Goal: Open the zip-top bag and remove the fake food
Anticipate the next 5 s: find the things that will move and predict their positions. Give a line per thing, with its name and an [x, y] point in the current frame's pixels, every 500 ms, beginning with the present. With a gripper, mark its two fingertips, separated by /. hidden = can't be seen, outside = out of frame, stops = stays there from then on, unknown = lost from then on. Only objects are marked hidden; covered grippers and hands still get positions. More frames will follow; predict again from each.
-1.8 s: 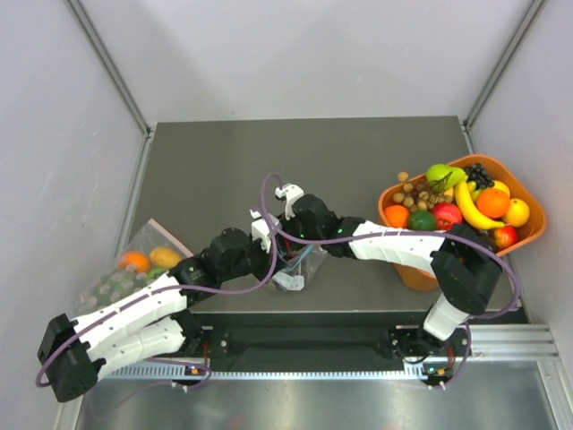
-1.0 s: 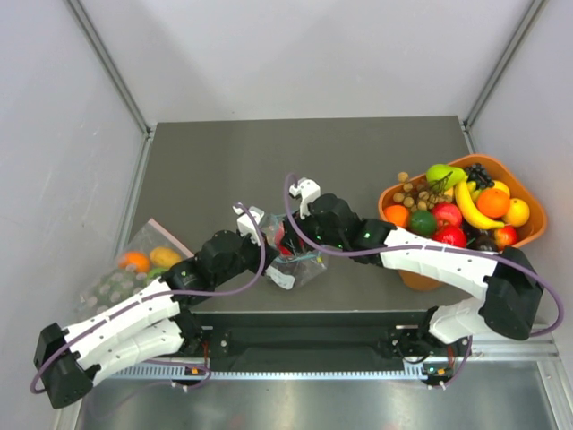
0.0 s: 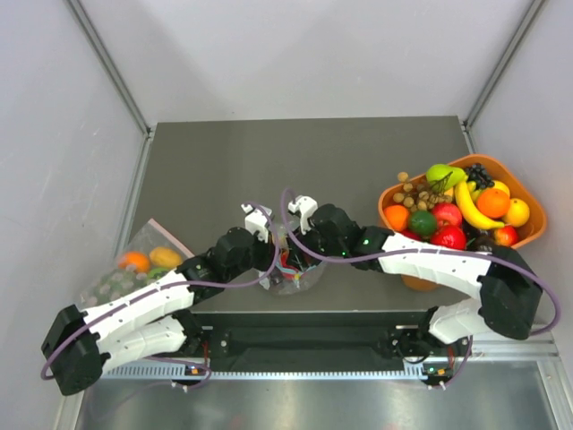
red fake apple: [292, 262] [298, 254] [303, 261] [304, 266] [310, 271] [313, 271] [314, 273] [314, 279] [319, 273] [315, 261] [331, 240]
robot's left gripper: [278, 250]/[278, 250] [279, 251]/[279, 251] [282, 251]/[282, 251] [284, 253]/[284, 253] [285, 254]/[285, 254] [284, 256]/[284, 256] stops
robot's right gripper: [287, 261]/[300, 250] [300, 243]/[310, 234] [318, 227]/[326, 222] [295, 255]/[304, 247] [290, 271]/[308, 256] [299, 267]/[320, 254] [303, 272]/[324, 260] [299, 279]/[320, 266] [308, 274]/[324, 264] [306, 252]/[324, 244] [309, 241]/[326, 233]

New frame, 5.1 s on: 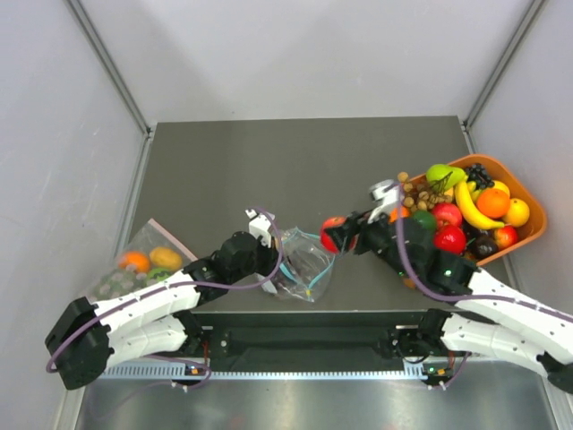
clear zip-top bag with blue seal: [300, 264] [300, 263] [299, 262] [298, 262] [296, 262] [295, 262] [292, 263] [286, 263] [280, 264] [277, 268] [275, 270]
red fake apple: [338, 234] [436, 191] [468, 201] [469, 205] [479, 225] stops
dark red fake grape bunch: [288, 268] [288, 268] [286, 268] [286, 267] [283, 266] [283, 266] [281, 264] [279, 263] [276, 266] [273, 271] [273, 270]
small yellow fake fruit: [276, 244] [276, 244] [278, 244] [278, 244] [277, 243] [277, 243] [273, 244] [265, 244] [259, 245] stops
robot's left gripper: [282, 257]/[282, 257] [281, 255]/[281, 255] [279, 253]/[279, 253] [278, 253]/[278, 253] [276, 254]/[276, 254] [275, 255]/[275, 255] [271, 256]/[271, 256] [264, 257]/[264, 257] [262, 259]/[262, 259] [260, 262]/[260, 262] [257, 264]/[257, 264]
robot's right gripper: [329, 226]/[347, 220] [440, 175]/[466, 180] [455, 186]/[479, 193] [450, 184]/[483, 195] [438, 173]/[470, 179] [316, 216]/[337, 204] [270, 258]/[279, 249] [275, 262]/[285, 256] [269, 271]/[277, 264] [258, 282]/[272, 268] [259, 280]/[264, 274]

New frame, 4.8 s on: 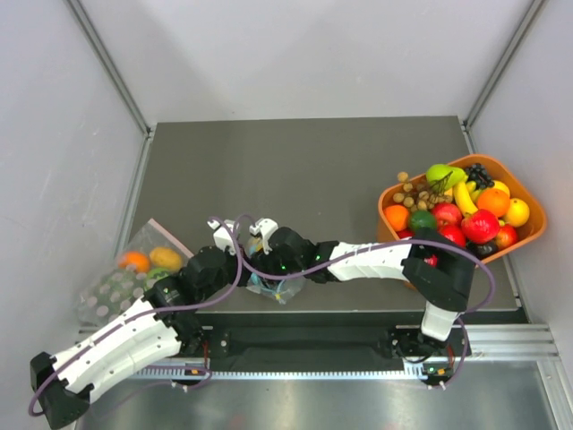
clear zip-top bag with blue seal: [275, 270] [277, 271] [284, 262] [300, 259] [305, 255] [324, 260] [328, 257] [320, 247] [314, 241] [314, 236] [314, 241]
dark red fake grape bunch: [271, 271] [278, 269] [287, 261] [301, 253] [302, 251] [303, 251] [305, 248] [303, 241] [300, 237] [296, 230] [301, 220]
small yellow fake fruit: [256, 246] [261, 247] [272, 253] [286, 255] [294, 251] hidden hidden hidden hidden hidden hidden
robot's left gripper: [256, 264]/[256, 264] [259, 262]/[259, 262] [263, 262]/[263, 262] [279, 271]/[279, 271] [285, 268]/[285, 268] [296, 258]/[296, 258] [302, 257]/[302, 257] [302, 244]/[302, 244] [289, 222]/[289, 222] [293, 236]/[293, 236] [295, 235]/[295, 235]
robot's right gripper: [257, 280]/[268, 270] [266, 275]/[269, 272] [282, 256]/[285, 254] [301, 234]/[304, 232] [298, 234]/[300, 233] [299, 233]/[301, 232] [299, 226]/[301, 224] [298, 217]/[300, 216] [294, 224]/[295, 222] [291, 207]/[293, 205] [298, 185]/[300, 183]

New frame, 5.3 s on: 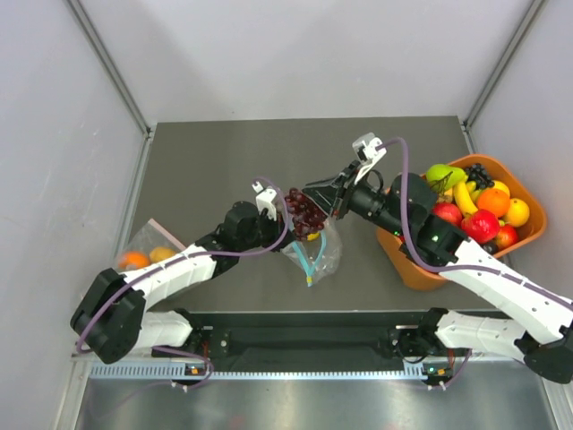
dark red fake grape bunch: [304, 213] [367, 189] [442, 163] [493, 141] [506, 141] [488, 153] [477, 172] [474, 180] stops
robot's right gripper: [304, 186]/[306, 185] [382, 145]/[385, 144] [465, 120]/[468, 120] [532, 102]/[535, 103] [516, 117]/[519, 118] [504, 126]/[506, 127] [484, 174]/[486, 175] [475, 176]/[498, 187] [494, 143]/[527, 153] [384, 156]/[410, 149] [275, 228]/[288, 216]

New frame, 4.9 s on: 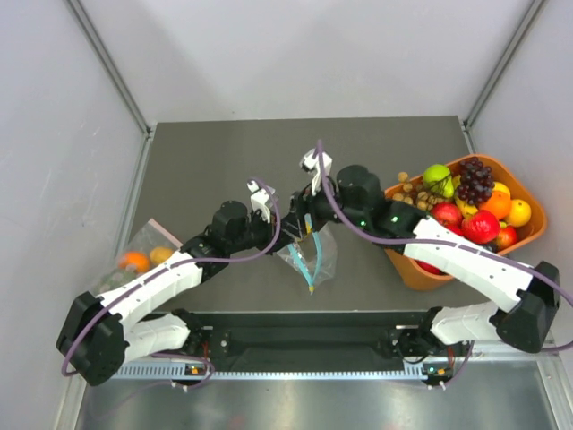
clear zip-top bag with blue seal: [310, 247] [309, 245] [310, 243] [306, 235] [301, 232] [299, 230] [294, 230] [288, 230] stops
small yellow fake fruit: [306, 227] [299, 225] [296, 226] [290, 225] [282, 223] [278, 223] [272, 226] [264, 231] [263, 230] [263, 227] [261, 223]
robot's left gripper: [293, 239]/[293, 239] [292, 239]/[292, 239] [291, 238]/[291, 238] [289, 240]/[289, 240] [290, 242]/[290, 242] [296, 244]/[296, 244] [271, 225]/[289, 237] [223, 226]/[246, 222] [235, 228]/[253, 224] [252, 229]/[253, 228] [258, 234]/[258, 234]
robot's right gripper: [278, 222]/[293, 208] [281, 245]/[293, 235] [299, 235]/[316, 227] [306, 228]/[323, 222] [297, 221]/[316, 215] [280, 212]/[298, 208] [278, 215]/[295, 211] [281, 216]/[298, 213] [279, 217]/[296, 214] [271, 224]/[287, 220] [265, 224]/[281, 220]

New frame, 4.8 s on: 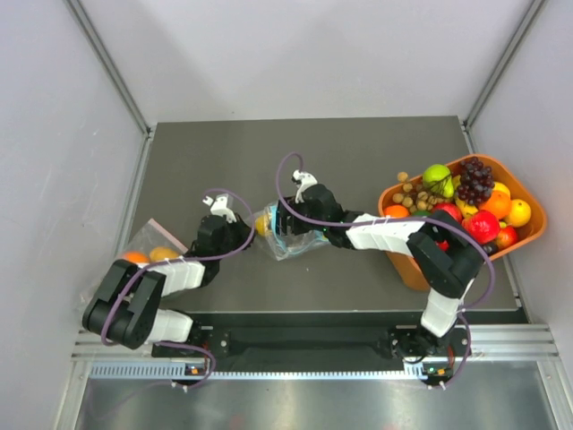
clear zip-top bag with blue seal: [287, 230] [280, 226] [276, 221] [279, 222] [288, 230] [290, 232] [293, 235] stops
small yellow fake fruit: [264, 225] [255, 221] [254, 220] [258, 223] [271, 230] [272, 229] [274, 235] [277, 243] stops
robot's left gripper: [256, 231]/[256, 231] [262, 236]/[262, 236] [265, 235]/[265, 235] [256, 230]/[261, 230] [246, 228]/[260, 228] [254, 238]/[267, 238] [253, 236]/[266, 236] [260, 236]/[268, 236] [258, 239]/[270, 238] [260, 244]/[271, 242] [269, 241]/[270, 241]
robot's right gripper: [269, 227]/[286, 223] [259, 222]/[274, 218] [255, 218]/[263, 215] [265, 221]/[265, 221] [279, 228]/[279, 228] [276, 233]/[276, 233] stops

